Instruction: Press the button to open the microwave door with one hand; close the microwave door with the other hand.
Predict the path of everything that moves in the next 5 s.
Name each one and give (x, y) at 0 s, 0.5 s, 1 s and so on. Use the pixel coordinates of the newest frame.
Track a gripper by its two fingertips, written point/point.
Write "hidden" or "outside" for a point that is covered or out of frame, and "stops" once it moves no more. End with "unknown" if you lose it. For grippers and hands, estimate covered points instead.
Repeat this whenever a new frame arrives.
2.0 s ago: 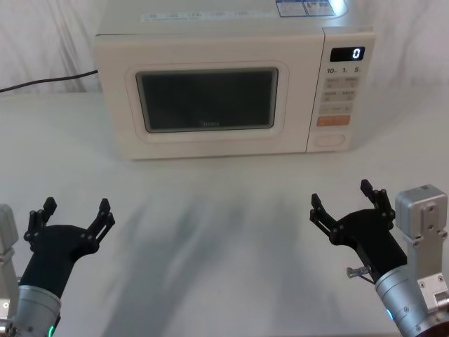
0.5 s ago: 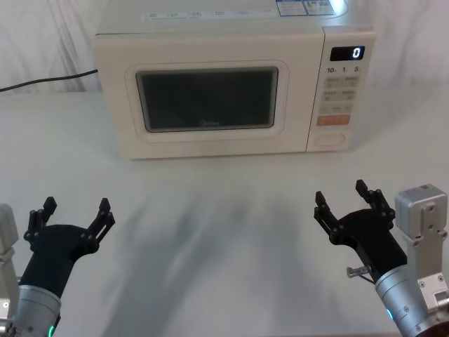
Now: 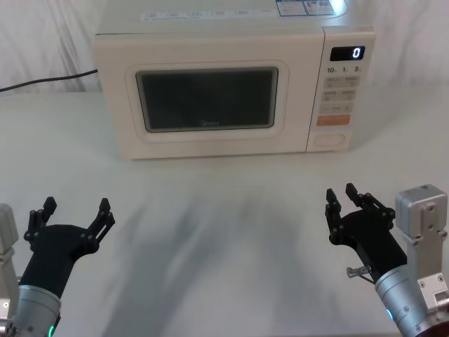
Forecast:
right gripper: (330, 191)/(350, 186) (339, 191)/(344, 190) (342, 181)/(348, 180) (340, 167)/(345, 167) (337, 155)/(342, 155) (333, 146)/(338, 146) (330, 142)/(335, 142) (333, 140)/(338, 140) (334, 138)/(339, 138) (333, 137)/(338, 137) (330, 137)/(335, 137)

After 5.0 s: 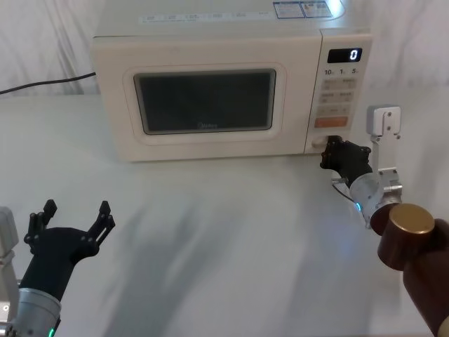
white microwave door with window: (210, 95) (207, 119) (182, 150) (167, 158) stops
right gripper: (330, 137)/(335, 137) (326, 137)/(331, 137) (326, 136)/(330, 136) (328, 143)/(333, 143) (331, 156)/(336, 156) (337, 164)/(343, 164) (348, 164)/(353, 164) (359, 164)/(365, 164) (361, 164)/(370, 164) (351, 162)/(375, 162) (342, 160)/(384, 161)

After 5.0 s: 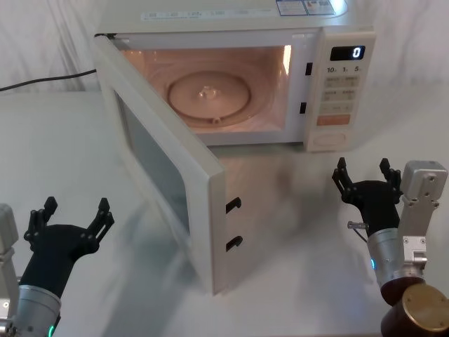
white microwave door with window: (166, 159) (166, 159) (166, 159) (166, 159) (166, 159) (166, 159) (174, 156) (194, 142) (204, 124) (208, 114) (210, 106)
left gripper: (51, 199)/(105, 200) (62, 199)/(94, 199) (73, 201)/(80, 202) (85, 173)/(92, 174) (97, 145)/(104, 145) (112, 124)/(118, 125) (142, 107)/(149, 109) (176, 95)/(182, 96) (203, 81)/(209, 83) (211, 70)/(217, 72) (217, 62)/(222, 64)

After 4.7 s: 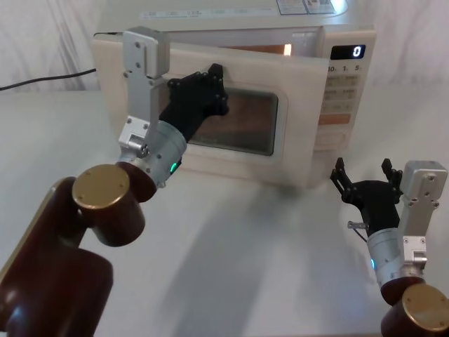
white microwave door with window: (210, 110) (210, 104) (210, 98) stops
left gripper: (215, 66)/(220, 67) (219, 60)/(224, 61) (222, 54)/(227, 55) (225, 56)/(230, 57) (227, 55)/(232, 55) (227, 53)/(232, 53) (226, 52)/(231, 53) (225, 53)/(230, 53) (196, 80)/(201, 81) (166, 108)/(172, 109) (141, 138)/(147, 139)

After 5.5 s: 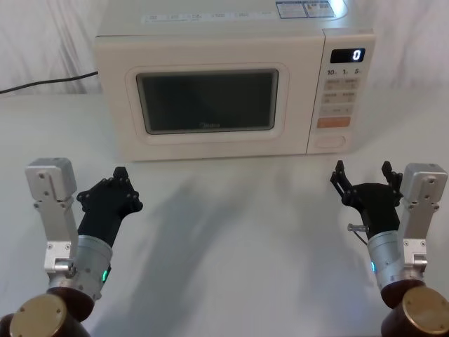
left gripper: (118, 168)/(123, 169) (116, 169)/(121, 170) (113, 169)/(119, 170) (111, 169)/(120, 169) (104, 169)/(128, 168) (95, 171)/(138, 169) stops

